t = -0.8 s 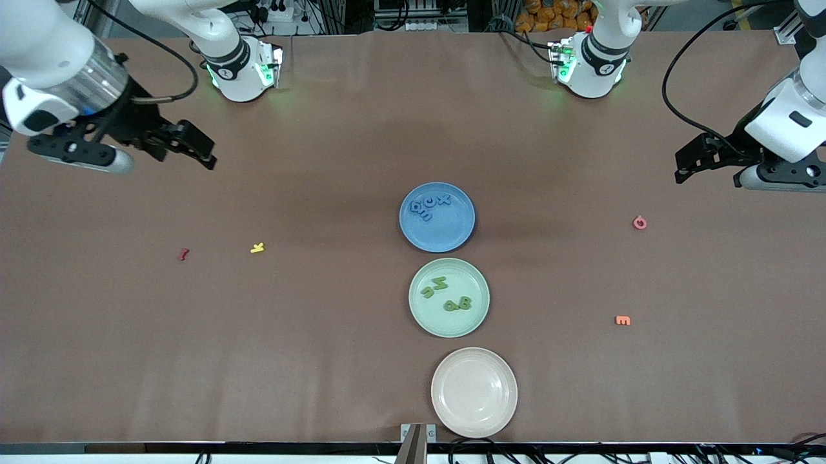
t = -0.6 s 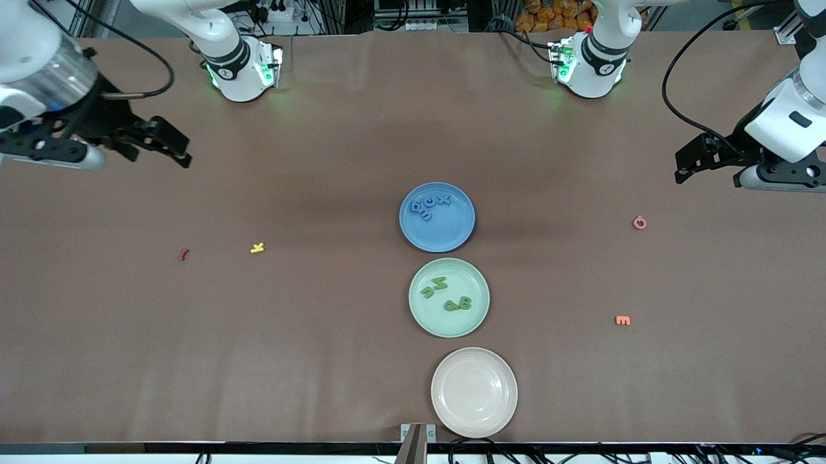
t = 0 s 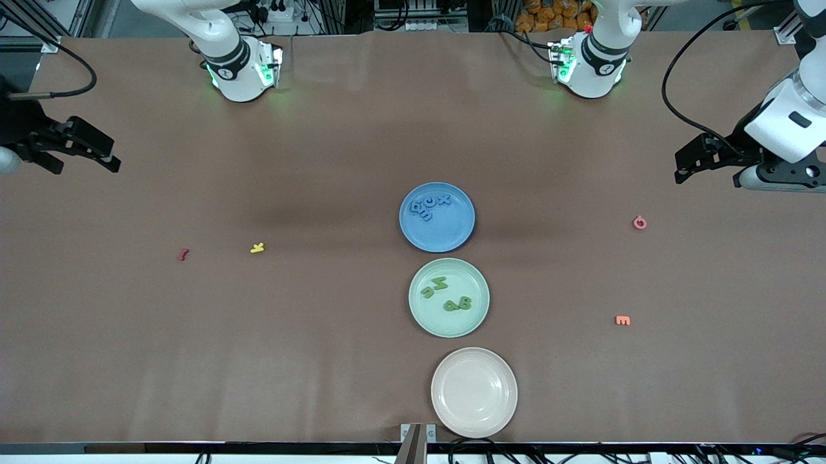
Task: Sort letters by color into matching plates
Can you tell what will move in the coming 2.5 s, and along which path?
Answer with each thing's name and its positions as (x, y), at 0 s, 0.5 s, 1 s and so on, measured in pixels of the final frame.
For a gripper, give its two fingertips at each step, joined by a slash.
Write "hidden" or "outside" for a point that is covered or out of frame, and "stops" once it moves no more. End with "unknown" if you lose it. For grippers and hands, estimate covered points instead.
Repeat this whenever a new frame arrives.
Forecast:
robot's right gripper: (65, 169)/(117, 168) (61, 174)/(114, 168) (72, 176)/(124, 168) (82, 173)/(134, 163) (83, 171)/(135, 161) (81, 167)/(133, 157)

